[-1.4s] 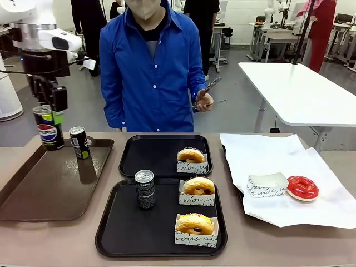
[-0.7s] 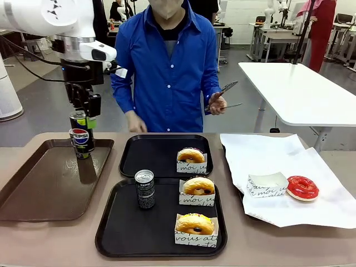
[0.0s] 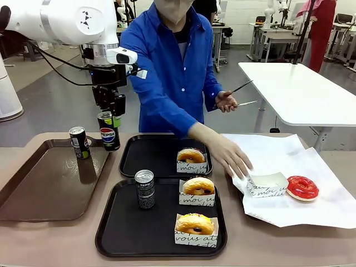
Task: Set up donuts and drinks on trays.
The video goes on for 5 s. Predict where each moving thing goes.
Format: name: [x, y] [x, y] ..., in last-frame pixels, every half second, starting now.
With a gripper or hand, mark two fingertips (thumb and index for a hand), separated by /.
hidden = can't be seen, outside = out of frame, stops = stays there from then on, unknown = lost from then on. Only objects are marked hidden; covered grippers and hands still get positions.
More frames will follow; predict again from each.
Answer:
black Pepsi can: [109, 131] [79, 131] [48, 130] [30, 130] [30, 130] [35, 130] [60, 128] [78, 128] [79, 128] [82, 128] [86, 129]
red glazed donut: [302, 188] [302, 188] [302, 188] [302, 188] [301, 186] [289, 172] [229, 112] [169, 92] [161, 100] [160, 102] [160, 105]
white printed paper box: [268, 185] [224, 157] [180, 130] [155, 108] [156, 109] [158, 111] [162, 114] stops
metal tongs: [235, 98] [250, 115] [264, 132] [281, 151] [284, 154] [279, 147] [235, 108] [196, 91] [193, 92] [204, 93] [214, 95]
hand on the left: [245, 164]/[253, 169] [207, 142]/[211, 148] [170, 120]/[169, 127] [150, 102]/[146, 110] [151, 102]/[147, 110] [152, 104]/[149, 111] [154, 106]/[152, 114] [153, 101]/[154, 108] [151, 99]/[153, 107] [151, 101]/[153, 108] [151, 102]/[153, 110]
hand on the right: [230, 93]/[236, 106] [245, 109]/[246, 121] [260, 125]/[257, 135] [278, 143]/[271, 152] [279, 148]/[279, 152] [273, 144]/[279, 145] [236, 106]/[244, 112] [200, 90]/[198, 98] [195, 90]/[194, 98] [202, 93]/[205, 100] [208, 96]/[216, 102]
robot's left gripper: [116, 126]/[107, 121] [38, 121]/[31, 115] [39, 122]/[32, 116] [38, 122]/[31, 116] [38, 122]/[31, 116] [41, 122]/[34, 116] [68, 123]/[62, 116] [86, 122]/[81, 115] [86, 122]/[80, 116] [86, 123]/[80, 116] [93, 124]/[87, 117]

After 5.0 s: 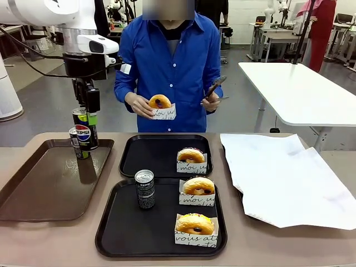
black Pepsi can: [86, 129] [82, 128] [77, 127] [73, 126] [107, 131] [137, 137] [143, 143] [145, 145] stops
red glazed donut: [160, 105] [170, 118] [180, 130] [191, 143] stops
white printed paper box: [162, 112] [172, 123] [181, 135] [191, 147] stops
metal tongs: [214, 95] [214, 95] [213, 96] [213, 97] [207, 94] [202, 92] [210, 93] [215, 95] [217, 96] stops
hand on the left: [151, 102]/[153, 110] [151, 107]/[150, 114] [150, 112]/[148, 118] [149, 117]/[145, 121] [134, 125]/[131, 130] [123, 132]/[120, 136] [130, 132]/[127, 137] [134, 132]/[132, 137] stops
hand on the right: [208, 96]/[216, 102] [208, 94]/[215, 103] [207, 93]/[215, 103] [207, 91]/[214, 104] [199, 90]/[207, 102] [193, 89]/[201, 100] [202, 90]/[209, 102] [207, 92]/[215, 104] [210, 93]/[217, 105] stops
robot's left gripper: [93, 124]/[87, 117] [121, 127]/[115, 121] [120, 130]/[114, 126] [81, 119]/[77, 114] [115, 125]/[109, 119] [144, 134]/[137, 128] [152, 140]/[144, 133] [154, 142]/[144, 132] [155, 138]/[142, 128] [153, 128]/[140, 118] [133, 118]/[115, 114]

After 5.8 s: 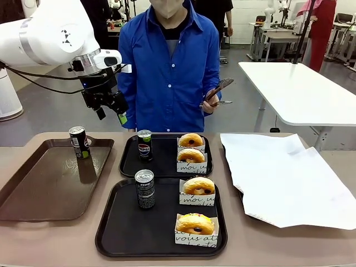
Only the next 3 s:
robot's left gripper: [124, 123]/[104, 119] [123, 123]/[104, 119] [77, 122]/[55, 121] [48, 122]/[29, 129] [19, 90]/[22, 116] [27, 108]/[27, 132] [25, 110]/[25, 133]

